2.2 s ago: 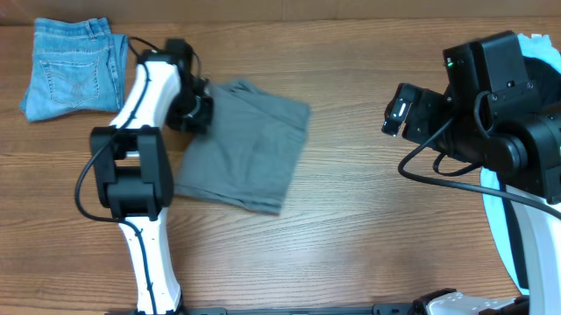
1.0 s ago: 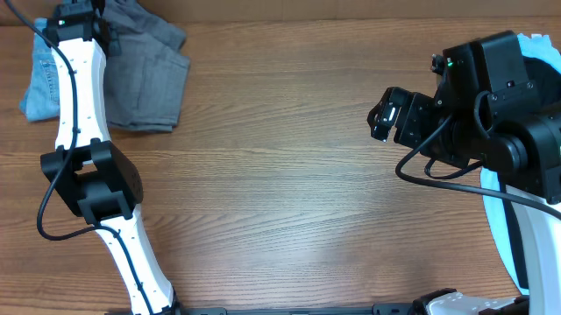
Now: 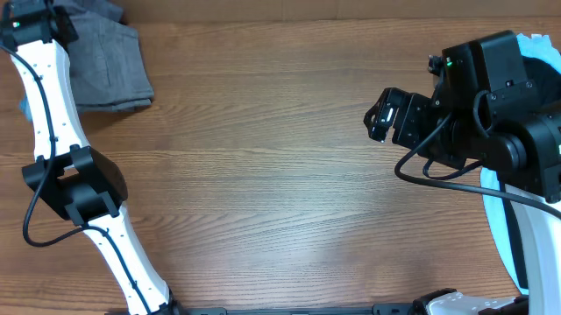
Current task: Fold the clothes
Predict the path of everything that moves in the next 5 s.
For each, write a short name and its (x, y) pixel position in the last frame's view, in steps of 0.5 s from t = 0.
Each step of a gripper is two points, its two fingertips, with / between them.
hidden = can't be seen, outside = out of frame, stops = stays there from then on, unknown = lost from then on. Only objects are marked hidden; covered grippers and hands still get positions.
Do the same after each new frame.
folded gray shorts: (89, 58) (86, 69) stops
robot's left gripper: (39, 34)/(41, 33) (15, 38)/(61, 28) (49, 60)/(64, 56) (39, 91)/(39, 91) (54, 99)/(54, 99) (88, 21)/(88, 21) (116, 66)/(116, 66) outside (47, 47)/(47, 47) (24, 70)/(24, 70) (46, 60)/(46, 60)
robot's right gripper: (367, 120)/(418, 138) (362, 122)/(412, 140) (357, 126)/(407, 142) (356, 126)/(407, 141) (356, 126)/(407, 141) (355, 127)/(405, 142) stops

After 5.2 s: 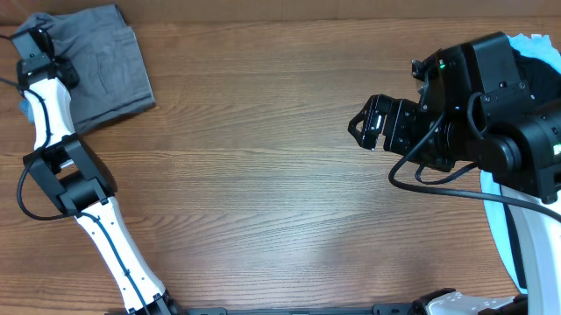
robot's left gripper: (48, 76)/(56, 73) (29, 42)/(73, 24) (62, 43)/(117, 24) (55, 169)/(133, 164) outside (106, 281)/(172, 276) (132, 254)/(177, 234) (137, 257)/(179, 235) stops
robot's right gripper: (351, 128)/(400, 144) (343, 134)/(393, 147) (401, 180)/(451, 181) (425, 219)/(471, 225) (401, 190)/(443, 197) (414, 180)/(459, 191) (429, 172)/(476, 188) (429, 172)/(476, 188) (459, 168)/(504, 193) (470, 159)/(504, 184) (439, 163)/(474, 172)

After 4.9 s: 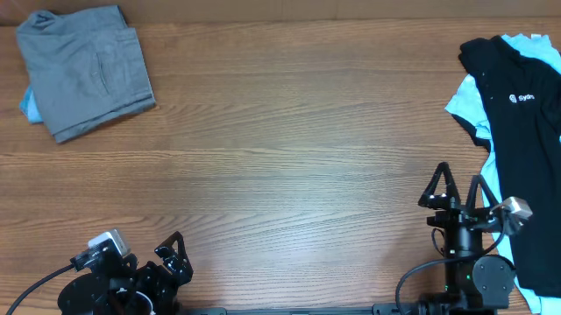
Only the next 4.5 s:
robot's left gripper: (137, 258)/(179, 235) (137, 258)/(179, 235) (137, 258)/(179, 235) (137, 258)/(179, 235) (135, 258)/(177, 235) (148, 193)/(193, 191) (145, 185)/(184, 177) (151, 190)/(191, 182) stops
robot's right gripper: (442, 164)/(475, 175) (433, 166)/(474, 171) (413, 175)/(457, 178) stops

